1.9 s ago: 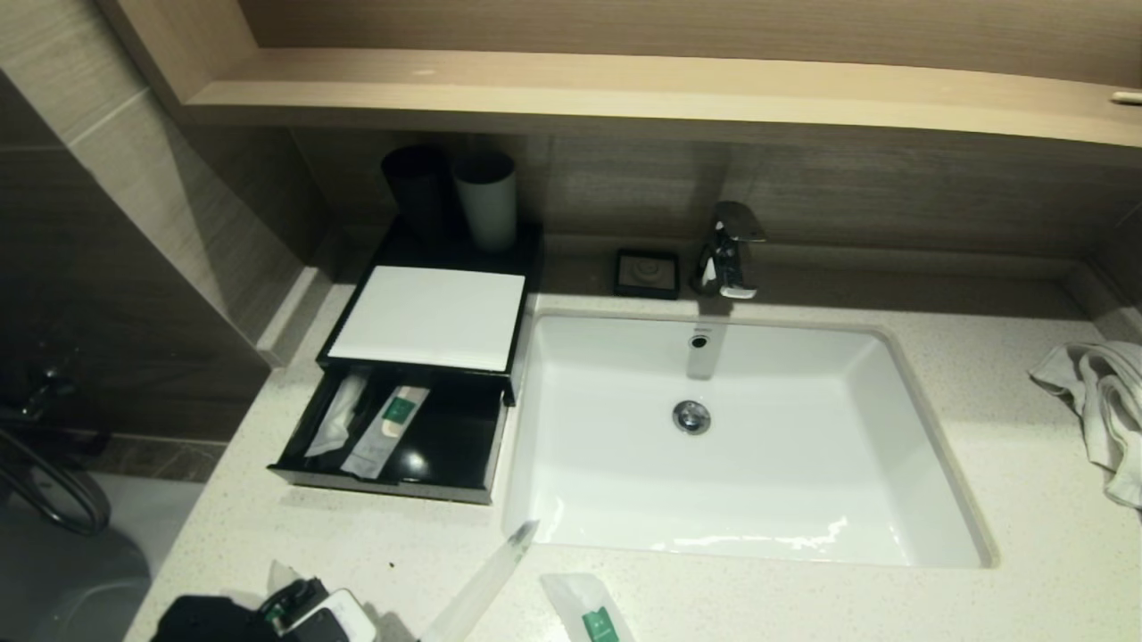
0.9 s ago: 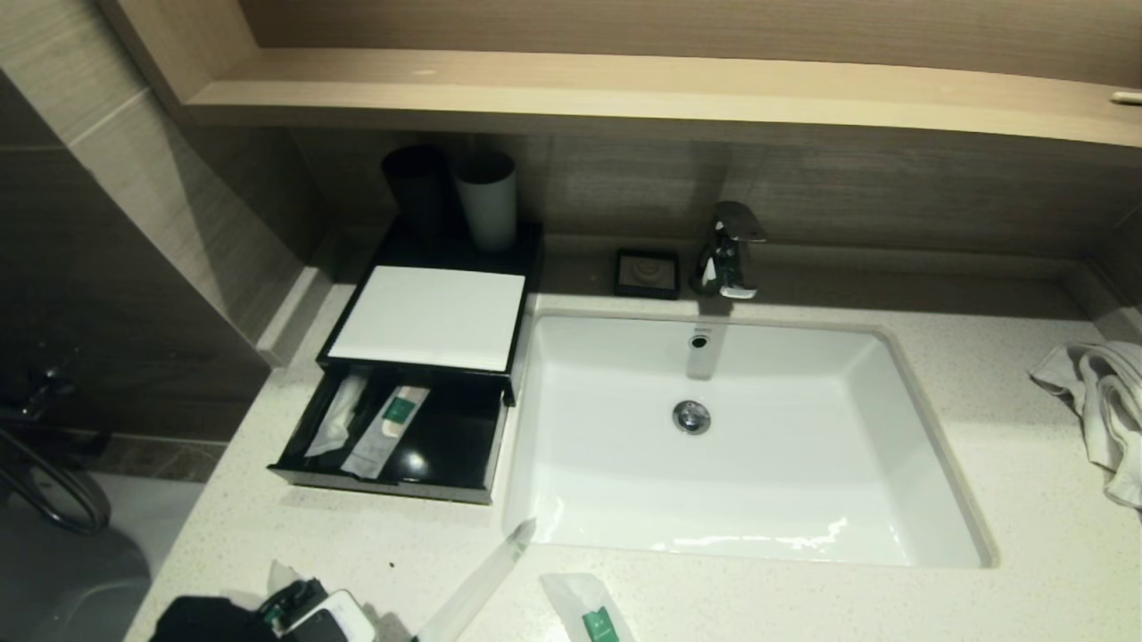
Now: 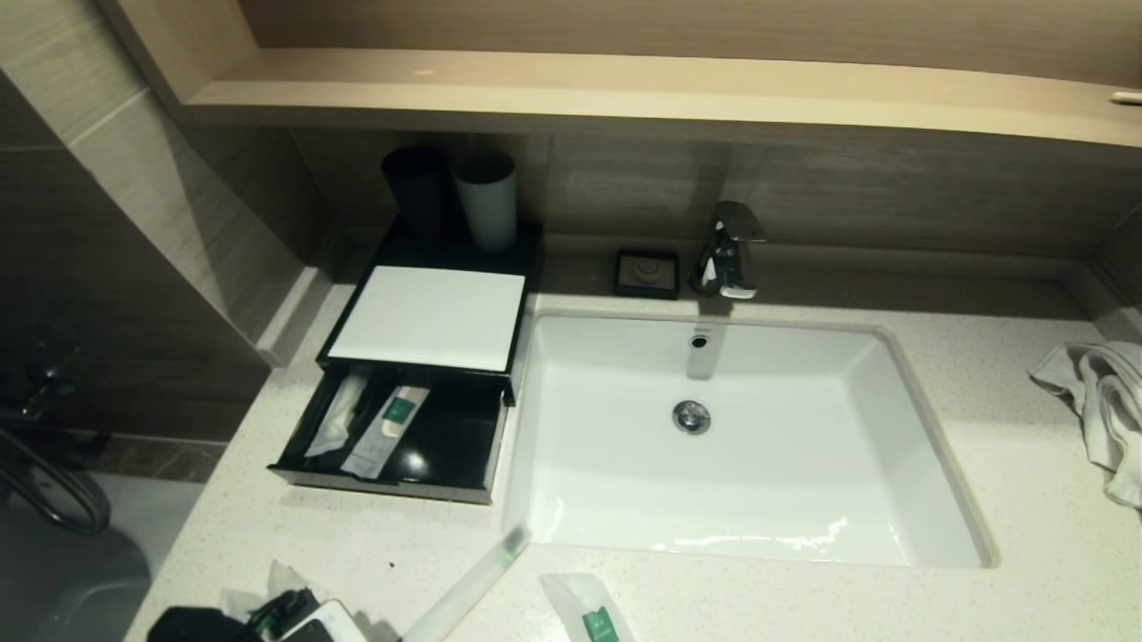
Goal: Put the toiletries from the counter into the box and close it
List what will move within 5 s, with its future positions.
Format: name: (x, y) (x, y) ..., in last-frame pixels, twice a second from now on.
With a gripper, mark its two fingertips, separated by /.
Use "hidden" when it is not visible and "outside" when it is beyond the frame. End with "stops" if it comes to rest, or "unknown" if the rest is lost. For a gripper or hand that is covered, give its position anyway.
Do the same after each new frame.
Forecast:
long wrapped toothbrush: (453, 603) (443, 593) (434, 583) (426, 572) (416, 571) stops
robot's left gripper: outside outside (322, 631)/(324, 633) (312, 602)/(314, 604) (303, 596)/(306, 598) (298, 599)/(301, 601) (291, 572)/(342, 605) (316, 575)/(384, 640) (312, 585)/outside (316, 586)/outside (317, 588)/outside

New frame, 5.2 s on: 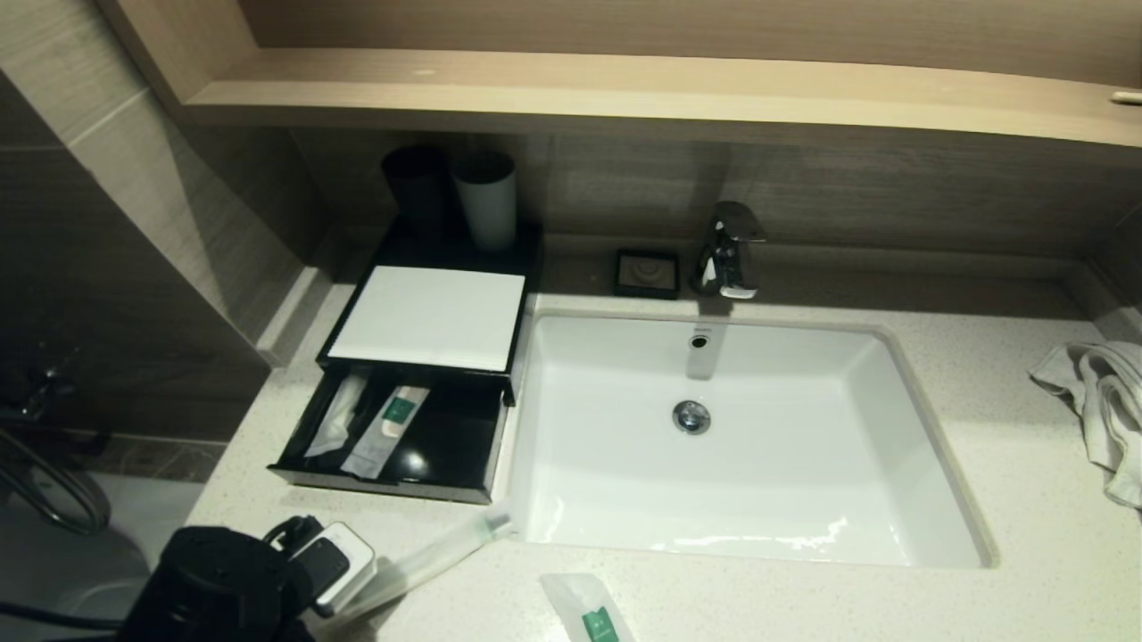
long wrapped toothbrush: (410, 571) (414, 579) (420, 573) (427, 567) (439, 565) (452, 547) (420, 478) (371, 454) (346, 467) (335, 482) (341, 486)
robot's left gripper: (317, 590)/outside (333, 607)/outside (353, 630)/(356, 633) (369, 613)/(372, 617) (382, 634)/(385, 638) (400, 616)/(402, 620) (381, 533)/(385, 535) (335, 514)/(339, 515) (300, 535)/(304, 536) (284, 547)/(289, 548) (294, 553)/(298, 554)

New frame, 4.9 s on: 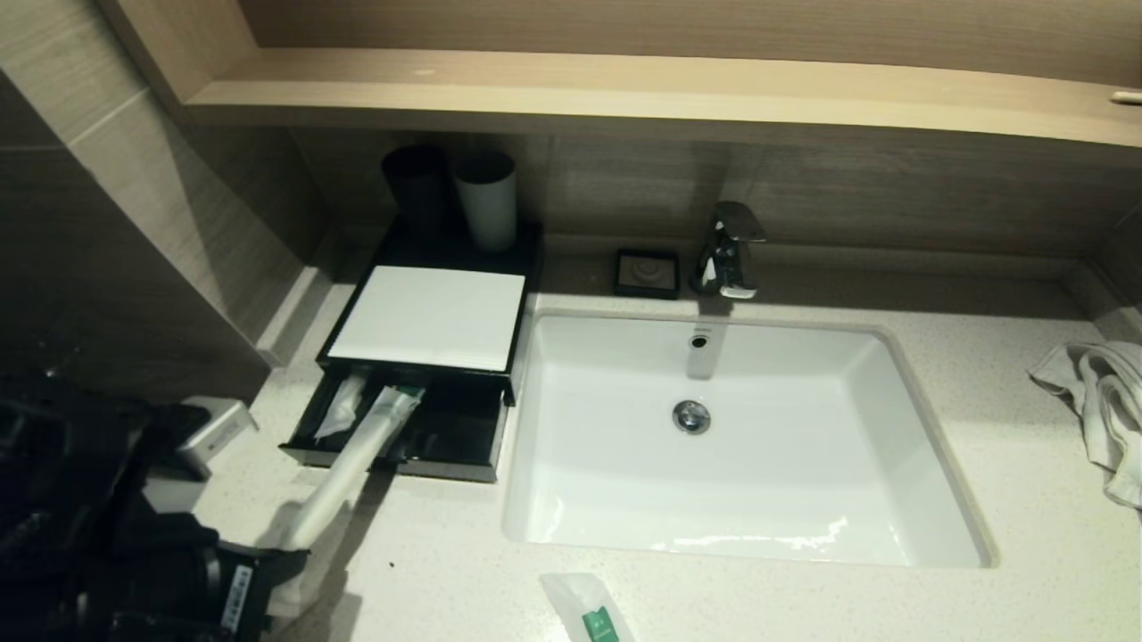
long wrapped toothbrush: (339, 487) (351, 477) (371, 458) (392, 445) (402, 434) (408, 426) (400, 420) (398, 414) (404, 411) stops
robot's left gripper: (293, 553)/(297, 554) (309, 542)/(313, 543) (337, 514)/(341, 515) (362, 499)/(366, 500) (380, 485)/(384, 485) (387, 474)/(391, 474) (382, 464)/(386, 464) (385, 454)/(388, 454) (393, 448)/(397, 448) (395, 442)/(399, 442) (396, 435)/(400, 435)

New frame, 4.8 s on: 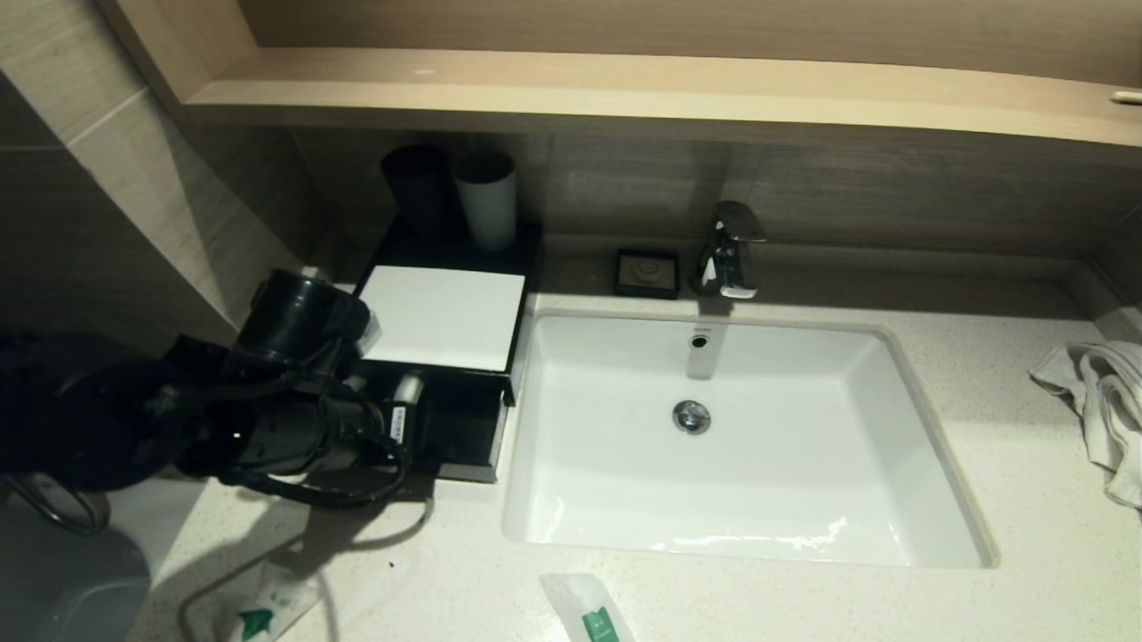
robot's left gripper: (394, 437)/(398, 437) (399, 436)/(402, 436) (406, 426)/(409, 426) (408, 423)/(412, 423) (403, 416)/(407, 416) (400, 418)/(410, 418) (374, 412)/(434, 408) (362, 393)/(441, 385) (332, 381)/(424, 371) (302, 373)/(367, 365) (276, 407)/(279, 407)

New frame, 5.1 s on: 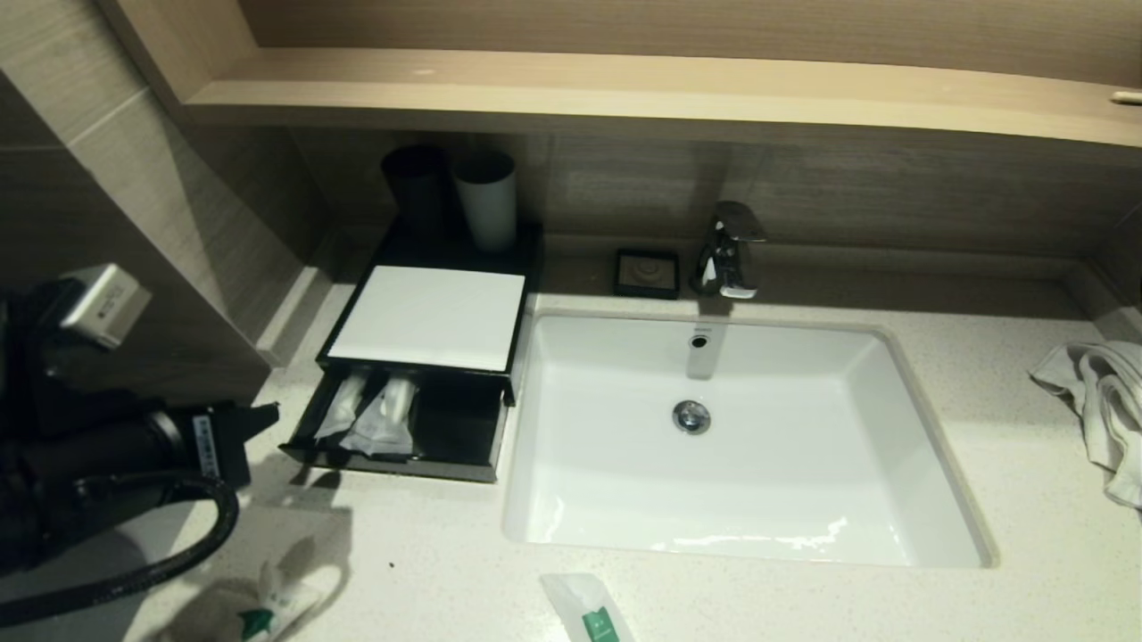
robot's left gripper: (267, 410)/(270, 410) (244, 425)/(247, 425) (233, 442)/(236, 441) (229, 499)/(232, 499) (226, 558)/(229, 558) (230, 570)/(233, 570) (205, 582)/(268, 585) (204, 598)/(301, 602) (203, 608)/(312, 613) (203, 614)/(316, 620) (212, 621)/(308, 626)

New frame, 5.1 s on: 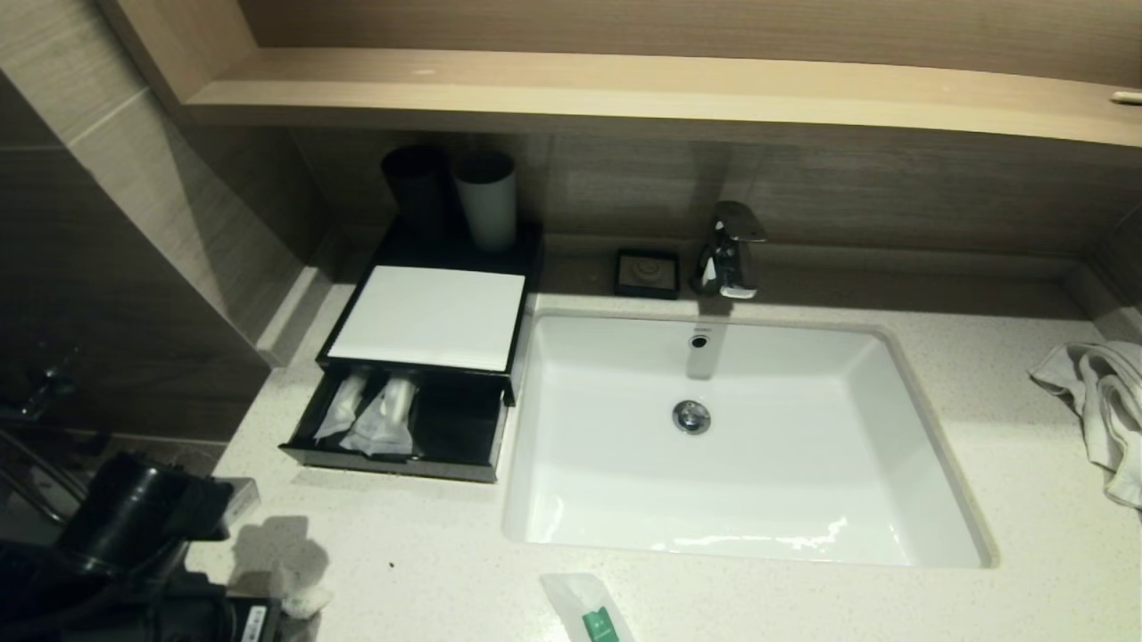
small white packet with green label: (277, 613) (268, 612) (262, 594) (256, 541) (251, 495) (249, 483) (264, 458) (306, 440) (347, 420) (372, 410) (384, 414)
robot's left gripper: (222, 622)/(298, 627) (257, 626)/(261, 626) (260, 603)/(263, 603) (270, 519)/(273, 519) (251, 506)/(254, 506) (251, 499)/(254, 499) (264, 469)/(267, 469) (311, 455)/(314, 455) (350, 430)/(353, 430) (374, 422)/(376, 423) (390, 422)/(392, 422)

